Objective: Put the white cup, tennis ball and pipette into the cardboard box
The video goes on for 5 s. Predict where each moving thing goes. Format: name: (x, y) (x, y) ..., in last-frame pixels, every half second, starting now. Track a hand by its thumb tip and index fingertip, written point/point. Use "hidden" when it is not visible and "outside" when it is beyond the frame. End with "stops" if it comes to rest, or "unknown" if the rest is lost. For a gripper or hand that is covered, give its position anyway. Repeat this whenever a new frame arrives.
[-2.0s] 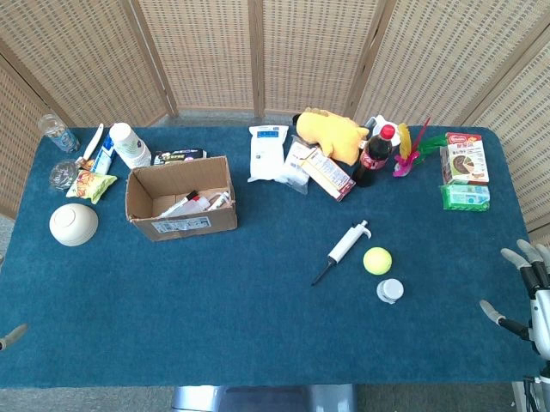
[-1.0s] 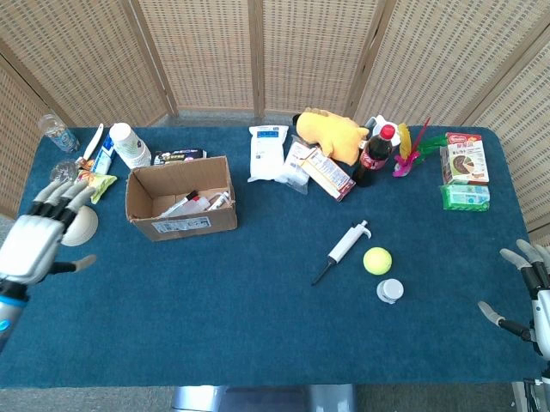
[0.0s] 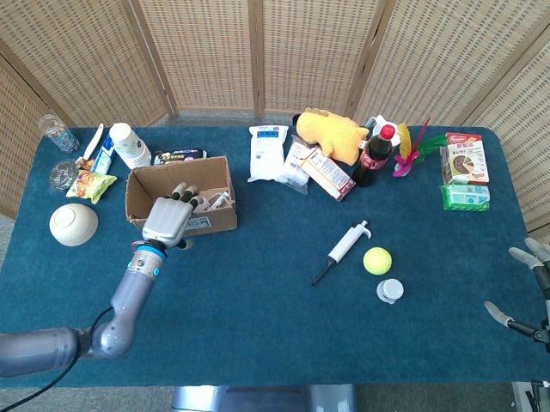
cardboard box: (181, 198) (184, 203) (205, 191) (235, 202) (265, 204) (272, 207) stops
left robot hand: (192, 243)/(201, 201) (192, 238)/(203, 210) (209, 232)/(222, 208) (248, 238)/(260, 211) (277, 241)/(287, 212) (284, 243)/(294, 204) (280, 243)/(300, 187) (225, 221)/(241, 155) (126, 238)/(128, 168) (65, 276)/(51, 206) (53, 285)/(34, 215)
right robot hand: (485, 302)/(510, 249) (488, 301)/(513, 249) (488, 301)/(513, 249) (490, 301)/(515, 249) (492, 300)/(519, 247) (494, 300)/(521, 246) (491, 300)/(515, 247) (484, 301)/(506, 249) (462, 314)/(470, 258) (431, 325)/(420, 272) (418, 331)/(403, 285)

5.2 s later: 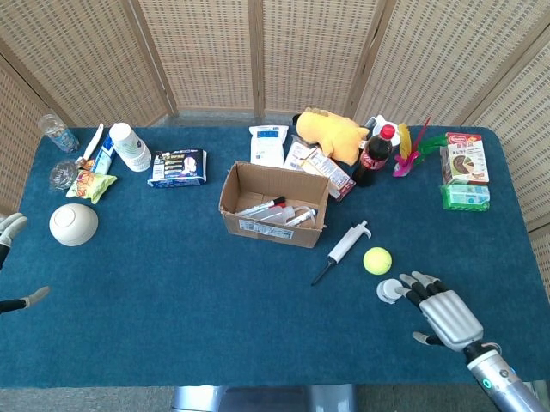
white lidded cup: (390, 291) (390, 291) (390, 291) (390, 291) (390, 291) (390, 291) (390, 291) (390, 291) (390, 290) (382, 266) (370, 227)
yellow tennis ball: (377, 261) (377, 261) (375, 261) (370, 254) (366, 246) stops
left robot hand: (48, 288)/(27, 218) (50, 288)/(29, 218) (51, 288)/(32, 219) (52, 288)/(33, 219) (54, 288)/(35, 219) (58, 289)/(40, 221) (56, 289)/(38, 220) (57, 289)/(39, 220) (59, 290)/(43, 222) (59, 290)/(42, 221) (56, 289)/(38, 220)
right robot hand: (412, 334)/(396, 290) (406, 319)/(390, 276) (390, 313)/(376, 267) (378, 301)/(364, 254) (381, 300)/(368, 251) (396, 311)/(382, 261) (394, 309)/(382, 264) (392, 304)/(384, 271) (391, 302)/(388, 275) (385, 279)/(382, 252) (374, 242)/(370, 211)

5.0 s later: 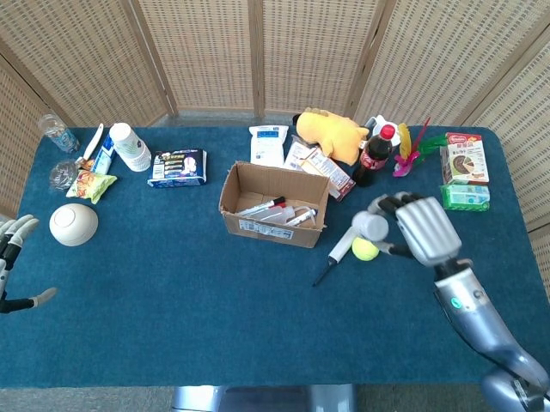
white lidded cup: (370, 227) (297, 208) (276, 198) (281, 196) stops
yellow tennis ball: (366, 246) hidden (366, 246) hidden (366, 246) (366, 246) (366, 246) (366, 247) (377, 238) (379, 208) (331, 190)
right robot hand: (374, 242)/(370, 211) (300, 222)/(295, 189) (289, 219)/(274, 176) (315, 222)/(302, 161) (380, 243)/(376, 184) (395, 269)/(389, 214) (375, 273)/(366, 225) (371, 265)/(366, 231) (380, 253)/(381, 223) (380, 226)/(383, 191) (336, 207)/(335, 166)

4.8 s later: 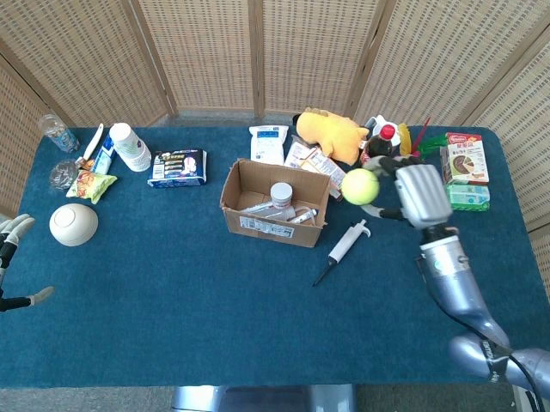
yellow tennis ball: (360, 187) (287, 194) (253, 196) (248, 196) stops
white pipette with black tip: (344, 248) (344, 248) (344, 248) (344, 248) (344, 248) (344, 248) (344, 248) (344, 248) (344, 248) (353, 245) (370, 241)
left robot hand: (53, 288)/(34, 219) (46, 286)/(24, 217) (45, 286)/(22, 217) (47, 287)/(25, 218) (51, 289)/(31, 219) (51, 288)/(31, 219) (50, 287)/(30, 218) (49, 287)/(28, 218) (48, 287)/(27, 218) (46, 287)/(25, 217) (49, 289)/(29, 220)
right robot hand: (362, 206)/(363, 168) (297, 207)/(293, 162) (293, 213)/(287, 152) (344, 223)/(349, 160) (381, 245)/(382, 210) (370, 278)/(362, 250) (342, 293)/(329, 262) (324, 293)/(312, 259) (316, 296)/(307, 260) (338, 292)/(329, 257) (393, 282)/(388, 245)

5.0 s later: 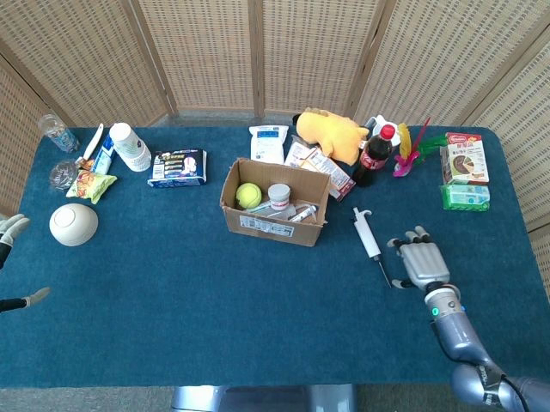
white pipette with black tip: (370, 241) (370, 241) (370, 241) (370, 241) (370, 242) (370, 247) (378, 249) (414, 235) (418, 206) (353, 182) (312, 189)
right robot hand: (393, 282)/(388, 245) (395, 268)/(399, 216) (361, 259)/(373, 209) (352, 258)/(369, 210) (350, 257)/(367, 213) (355, 257)/(367, 229) (367, 253)/(378, 240) (399, 236)/(411, 223) (401, 207)/(414, 191) (339, 188)/(350, 167) (306, 201)/(311, 175)

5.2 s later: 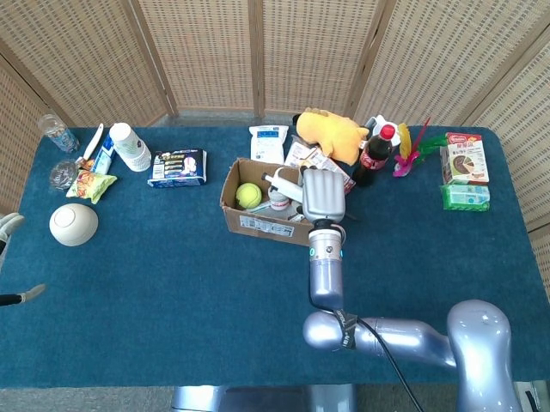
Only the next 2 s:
white pipette with black tip: (300, 194) (295, 190) (278, 203) (271, 214) (271, 214)
right robot hand: (297, 209)/(300, 180) (288, 203)/(290, 177) (269, 209)/(274, 169) (282, 192)/(289, 129) (339, 182)/(350, 121)

